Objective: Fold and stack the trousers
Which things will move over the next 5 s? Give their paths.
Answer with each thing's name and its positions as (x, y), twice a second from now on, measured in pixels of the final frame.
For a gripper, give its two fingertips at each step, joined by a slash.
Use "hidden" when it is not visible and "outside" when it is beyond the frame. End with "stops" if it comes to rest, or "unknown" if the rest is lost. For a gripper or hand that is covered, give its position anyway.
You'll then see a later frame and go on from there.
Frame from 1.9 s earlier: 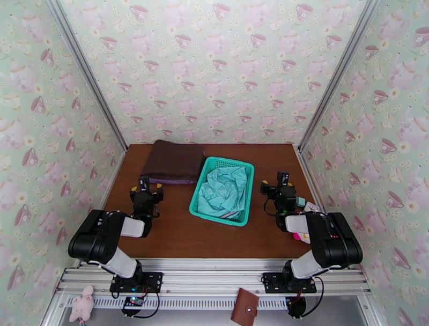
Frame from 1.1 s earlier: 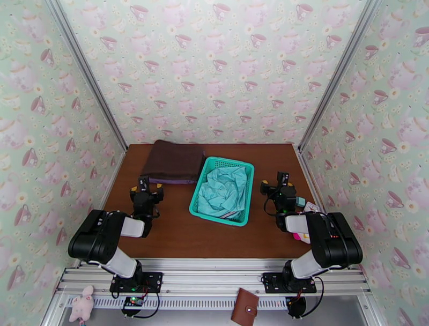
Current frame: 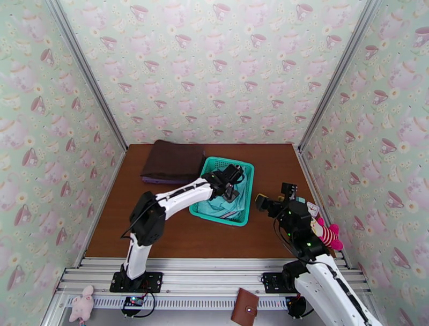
turquoise trousers: (223, 193) (223, 193) (223, 193) (224, 180) (175, 161) (148, 185) (129, 189) (130, 204) (146, 203) stops
green plastic basket: (223, 191) (223, 191) (223, 191) (223, 191) (223, 191) (223, 191) (223, 191) (223, 191) (228, 187) (249, 174) (269, 160)
left gripper: (230, 182)/(236, 197) (225, 189)/(231, 204) (224, 196)/(227, 199) (217, 156)/(220, 157) (145, 129)/(150, 129) (122, 161)/(126, 162) (91, 164)/(95, 162) (110, 165)/(114, 163) (136, 171)/(140, 171) (139, 173)/(143, 172) (142, 174)/(146, 174)
right gripper: (258, 195)/(282, 197) (257, 196)/(279, 198) (256, 196)/(278, 198) (255, 196)/(278, 198) (249, 200)/(270, 198) (231, 212)/(249, 202) (215, 223)/(230, 210) (211, 225)/(222, 213) (218, 217)/(224, 209) (227, 191)/(232, 186) (236, 165)/(239, 164)

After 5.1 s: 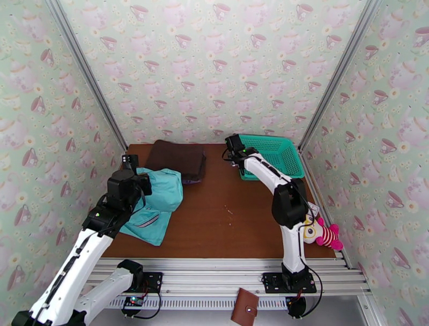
turquoise trousers: (149, 204) (154, 206) (181, 199) (189, 208) (187, 206) (192, 202) (200, 197) (200, 198) (201, 198) (198, 199) (197, 202)
left gripper: (142, 174)/(146, 174) (154, 176)/(158, 176) (172, 162)/(176, 163) (174, 189)/(191, 191) (169, 209)/(187, 211) (171, 215)/(189, 217) (171, 218)/(188, 222) (172, 222)/(186, 228) (169, 223)/(181, 229) (162, 218)/(175, 226) (154, 209)/(164, 219)
right gripper: (237, 163)/(241, 162) (241, 160)/(245, 158) (237, 154)/(253, 152) (229, 204)/(246, 201) (216, 232)/(226, 225) (236, 213)/(240, 210) (249, 192)/(257, 188) (218, 213)/(231, 206) (200, 225)/(207, 218) (225, 214)/(229, 211) (263, 195)/(266, 193)

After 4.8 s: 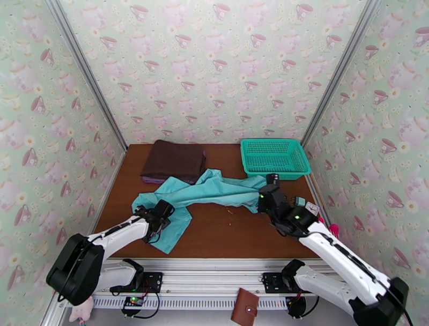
turquoise trousers: (194, 201) (200, 202) (204, 204) (206, 207) (208, 209) (207, 206) (202, 194) (199, 187) (203, 196) (207, 207) (206, 209)
left gripper: (153, 212)/(166, 224) (155, 206)/(163, 211) (160, 195)/(166, 197) (178, 188)/(178, 198) (195, 193)/(180, 206) (187, 189)/(174, 200) (156, 174)/(152, 180) (135, 177)/(138, 179) (158, 202)/(163, 208) (177, 214)/(183, 223) (164, 212)/(166, 217)
right gripper: (259, 201)/(262, 199) (269, 187)/(273, 185) (277, 182)/(280, 180) (274, 197)/(278, 195) (272, 203)/(275, 201) (271, 200)/(274, 198) (267, 181)/(271, 179) (269, 168)/(272, 166) (277, 175)/(280, 173) (280, 184)/(283, 182) (278, 188)/(281, 186)

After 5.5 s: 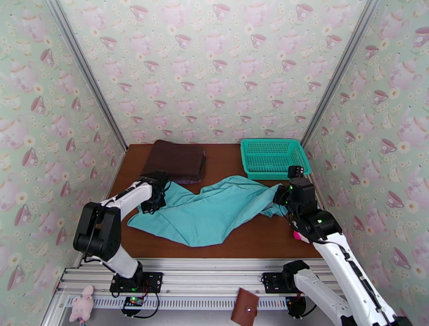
turquoise trousers: (204, 211) (203, 197) (189, 174) (195, 192) (201, 207) (200, 213) (203, 219) (206, 221) (206, 220) (208, 218) (211, 217)
left gripper: (151, 209)/(148, 212) (129, 176)/(130, 179) (94, 168)/(95, 172) (109, 198)/(110, 201) (121, 221)/(122, 224) (117, 218)/(126, 221) (137, 201)/(150, 206) (162, 185)/(171, 191) (167, 183)/(172, 186) (177, 181)/(179, 184) (188, 182)/(192, 185)
right gripper: (276, 192)/(279, 190) (268, 166)/(271, 164) (272, 140)/(276, 138) (283, 171)/(286, 168) (295, 197)/(298, 194) (303, 200)/(306, 197) (287, 194)/(301, 196) (263, 192)/(283, 195) (256, 194)/(276, 195) stops

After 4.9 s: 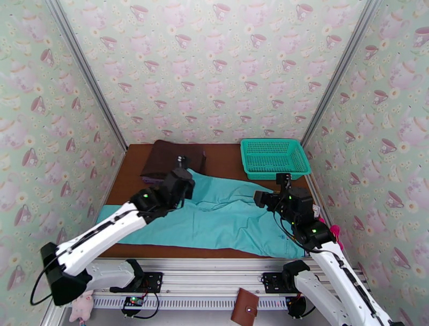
left gripper: (189, 180)/(192, 182) (182, 190)/(192, 197) (160, 193)/(170, 195) (163, 195)/(169, 195) (152, 180)/(154, 182) (126, 170)/(127, 172) (102, 163)/(103, 166) (133, 143)/(135, 145) (127, 115)/(129, 117) (121, 115)/(122, 118) (118, 123)/(119, 125)
right gripper: (255, 194)/(276, 195) (255, 195)/(276, 196) (255, 195)/(276, 196) (255, 195)/(276, 196) (255, 195)/(276, 196) (255, 195)/(275, 196) (253, 196)/(272, 197) (240, 202)/(257, 202) stops

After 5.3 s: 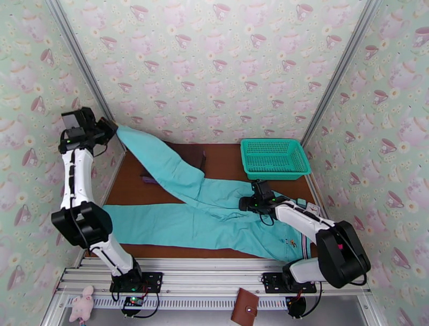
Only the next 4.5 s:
left gripper: (116, 127)/(117, 130) (107, 165)/(109, 175) (136, 161)/(127, 173) (142, 165)/(134, 175) (148, 168)/(141, 177) (145, 164)/(137, 173) (143, 167)/(139, 172) (146, 175)/(143, 178) (149, 182)/(147, 185) (153, 188)/(150, 192)
right gripper: (240, 204)/(256, 203) (249, 188)/(265, 188) (254, 191)/(269, 191) (253, 190)/(269, 190) (252, 189)/(268, 190) stops

